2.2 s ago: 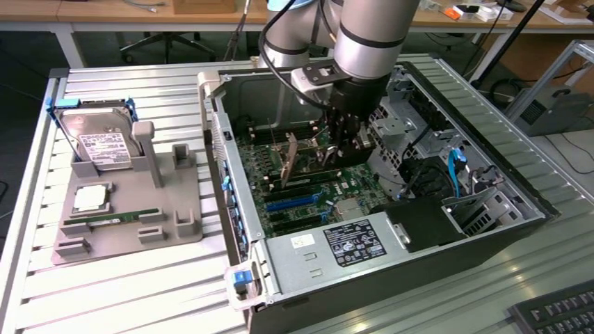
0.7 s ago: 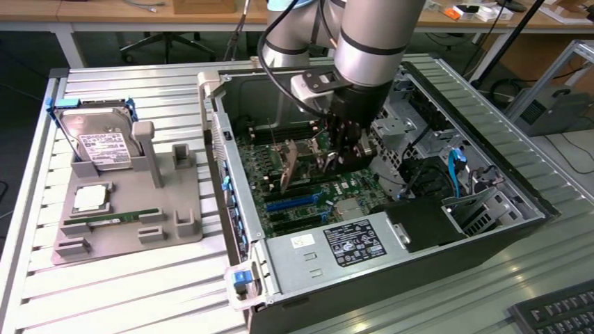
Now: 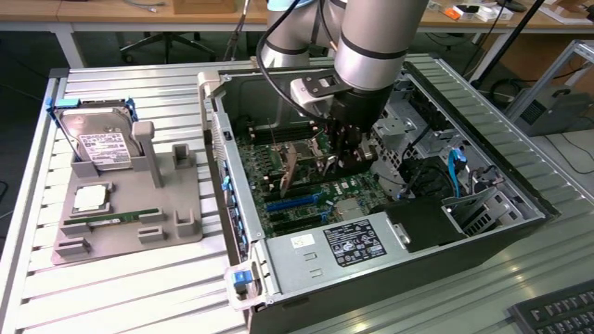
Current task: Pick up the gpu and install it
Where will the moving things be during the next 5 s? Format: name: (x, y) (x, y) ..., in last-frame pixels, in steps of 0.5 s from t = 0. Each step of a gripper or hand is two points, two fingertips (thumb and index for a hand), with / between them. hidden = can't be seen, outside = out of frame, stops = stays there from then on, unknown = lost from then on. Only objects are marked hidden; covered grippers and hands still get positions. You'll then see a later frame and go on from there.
black graphics card: (329, 168) (328, 169) (326, 171) (322, 174) (316, 176) (306, 181) (299, 186) stops
gripper: (352, 158)/(356, 166) (352, 160)/(356, 168) (351, 162)/(355, 170) (349, 164)/(353, 172) (345, 165)/(349, 173) (332, 168)/(335, 176) (318, 178)/(322, 186) (313, 183)/(316, 191) stops

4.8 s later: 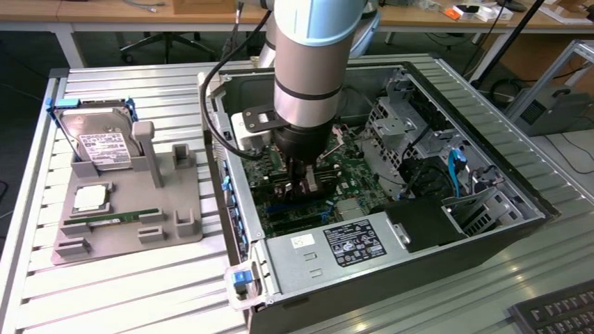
human hand: outside outside outside outside (585, 264)/(593, 238) (583, 264)/(591, 236) (583, 265)/(590, 237) (585, 266)/(591, 244) (587, 267)/(592, 251) stops

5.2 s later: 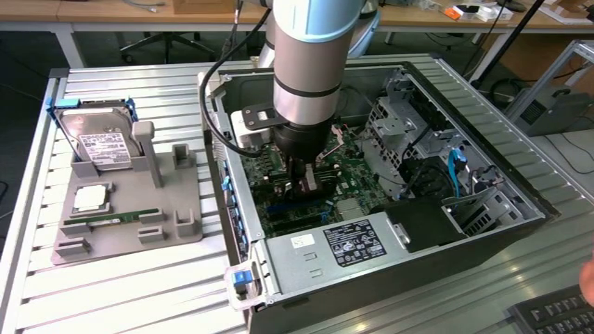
human hand: (588, 266)/(593, 254) (586, 265)/(593, 240) (586, 265)/(592, 236) (585, 265)/(592, 236) outside outside outside outside outside outside outside

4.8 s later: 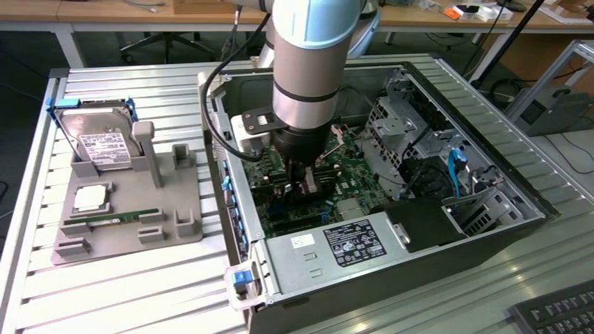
gripper: (311, 184)/(316, 195) (313, 177)/(318, 188) (320, 177)/(320, 179) (331, 176)/(332, 176) (334, 176)/(335, 176) (334, 176)/(334, 176) (328, 174)/(328, 174) (321, 174)/(321, 174) (312, 175)/(312, 175) (302, 177)/(303, 177) (302, 177)/(302, 177)

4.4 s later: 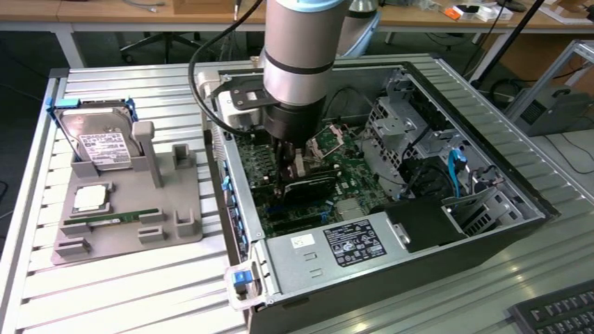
gripper: (303, 177)/(303, 177) (302, 177)/(302, 177) (302, 178)/(302, 178) (302, 179)/(302, 179) (302, 180)/(302, 180) (302, 177)/(302, 178) (307, 176)/(307, 176) (317, 174)/(317, 174) (328, 173)/(328, 173) stops

